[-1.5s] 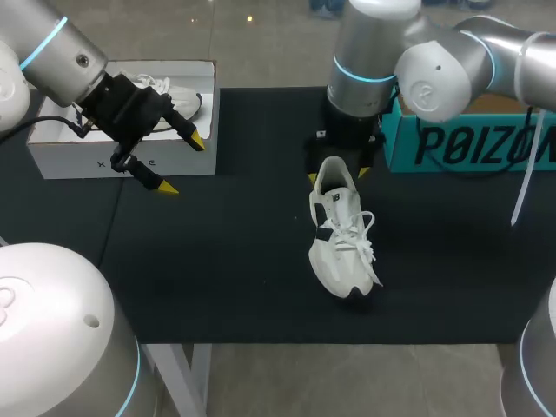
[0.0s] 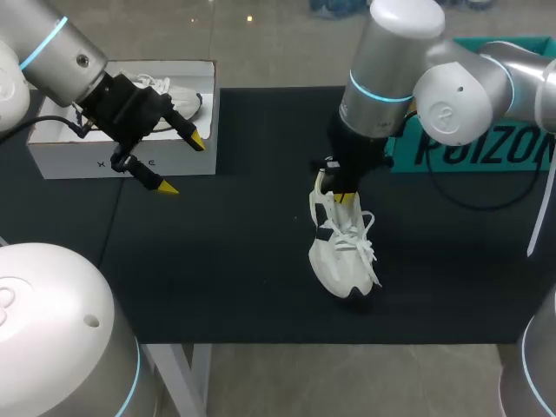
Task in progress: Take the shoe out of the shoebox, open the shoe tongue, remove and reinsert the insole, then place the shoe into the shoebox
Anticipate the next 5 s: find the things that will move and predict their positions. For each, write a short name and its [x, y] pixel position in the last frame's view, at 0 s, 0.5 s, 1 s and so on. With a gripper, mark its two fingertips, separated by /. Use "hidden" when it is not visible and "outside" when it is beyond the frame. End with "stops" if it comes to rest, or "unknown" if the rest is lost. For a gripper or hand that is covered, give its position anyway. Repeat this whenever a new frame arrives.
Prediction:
white sneaker with black logo: [342, 231] [342, 231] [342, 231] [342, 231] [342, 231] [342, 231] [342, 231] [342, 231] [349, 228] [361, 222] [369, 185]
robot's right gripper: [337, 200]/[337, 200] [329, 197]/[337, 193] [317, 206]/[342, 183] [333, 196]/[343, 165] [347, 198]/[336, 164] [341, 181]/[333, 148] [333, 179]/[328, 148] [335, 183]/[332, 153] [335, 177]/[334, 165] [336, 169]/[336, 166] [341, 132]/[340, 129]

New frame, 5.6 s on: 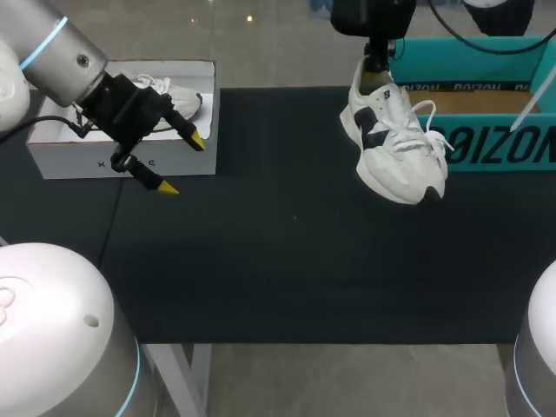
white sneaker with black logo: [394, 138] [395, 135] [400, 122] [392, 110] [400, 95] [408, 80] [428, 67] [467, 56] [481, 72] [482, 87] [482, 95]
robot's right gripper: [368, 77]/[368, 74] [368, 77]/[368, 74] [390, 56]/[391, 53] [425, 50]/[428, 47] [452, 50]/[456, 48] [450, 49]/[454, 47] [507, 31]/[511, 30] [541, 35]/[545, 35] [554, 55]/outside [552, 69]/outside [551, 81]/[554, 81]

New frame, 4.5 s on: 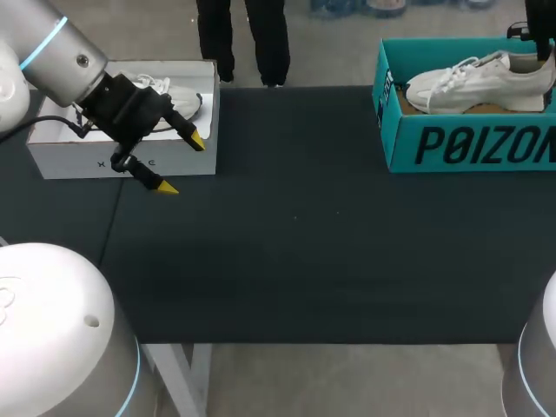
white sneaker with black logo: [482, 87] [482, 95] [482, 104] [478, 116] [473, 123] stops
robot's left gripper: [199, 153]/[176, 192] [199, 153]/[176, 192] [199, 153]/[176, 192] [199, 153]/[176, 192] [199, 153]/[176, 192] [199, 153]/[176, 192] [199, 153]/[176, 192] [199, 153]/[176, 192] [199, 153]/[176, 192] [140, 143]/[102, 172] [94, 136]/[49, 150]
robot's right gripper: [552, 69]/outside [551, 81]/[554, 81] [548, 90]/[553, 89] [540, 106]/[544, 106] [535, 122]/[539, 122] [531, 119]/[544, 118] [515, 91]/outside [505, 69]/[552, 69] stops

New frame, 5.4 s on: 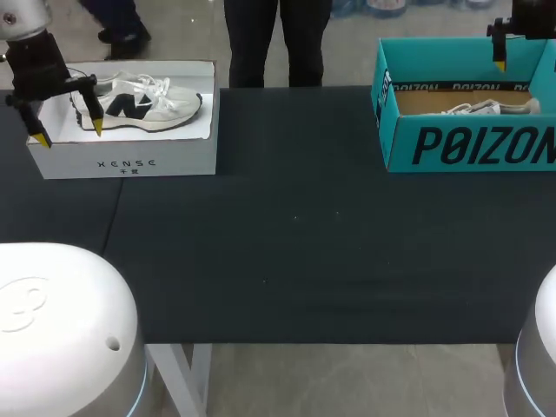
white sneaker with black logo: [135, 103] [135, 103] [135, 103] [135, 103] [135, 103] [135, 103] [135, 103] [135, 103] [135, 95] [135, 81] [134, 66]
robot's left gripper: [96, 136]/[51, 147] [92, 121]/[46, 126] [60, 100]/[17, 100] [67, 85]/[28, 84] [83, 80]/[46, 80] [89, 84]/[53, 84] [94, 87]/[58, 87] [87, 88]/[72, 88] [81, 89]/[78, 88] [77, 80]/[74, 80] [71, 53]/[68, 53]

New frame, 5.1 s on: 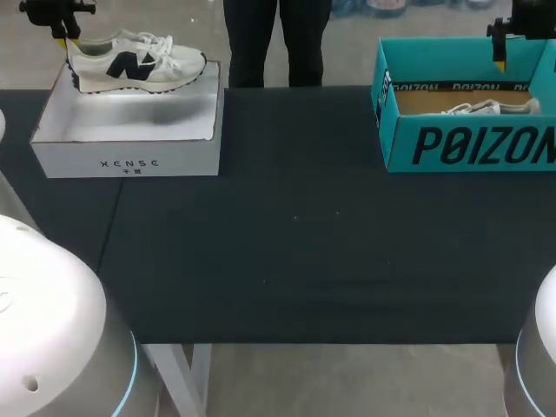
white sneaker with black logo: [134, 63] [163, 54] [210, 91] [247, 142] [275, 165] [309, 189] [323, 208] [334, 224] stops
robot's left gripper: [73, 47]/[70, 47] [97, 27]/[93, 26] [142, 67]/[138, 66] [175, 118]/[171, 118] [200, 146]/[196, 146] [236, 171]/[232, 171] [259, 196]/[256, 196] [267, 203]/[263, 203] [268, 213]/[264, 213] [273, 212]/[258, 210] [261, 172]/[217, 180]

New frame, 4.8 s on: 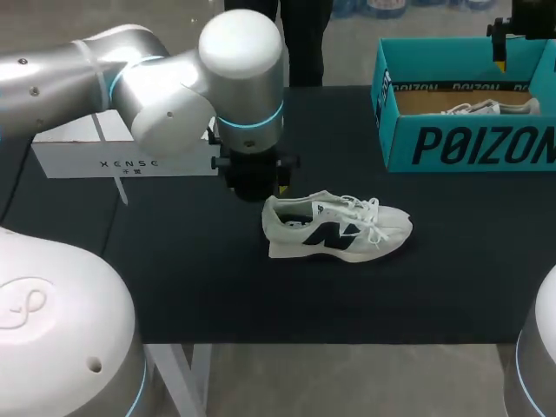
robot's left gripper: [276, 188]/[241, 189] [225, 166]/[182, 183] [196, 183]/[153, 200] [192, 183]/[150, 204] [173, 199]/[141, 235] [193, 192]/[178, 238] [191, 191]/[180, 237] [214, 207]/[207, 248] [228, 214]/[223, 251] [255, 210]/[250, 244] [270, 212]/[265, 246]

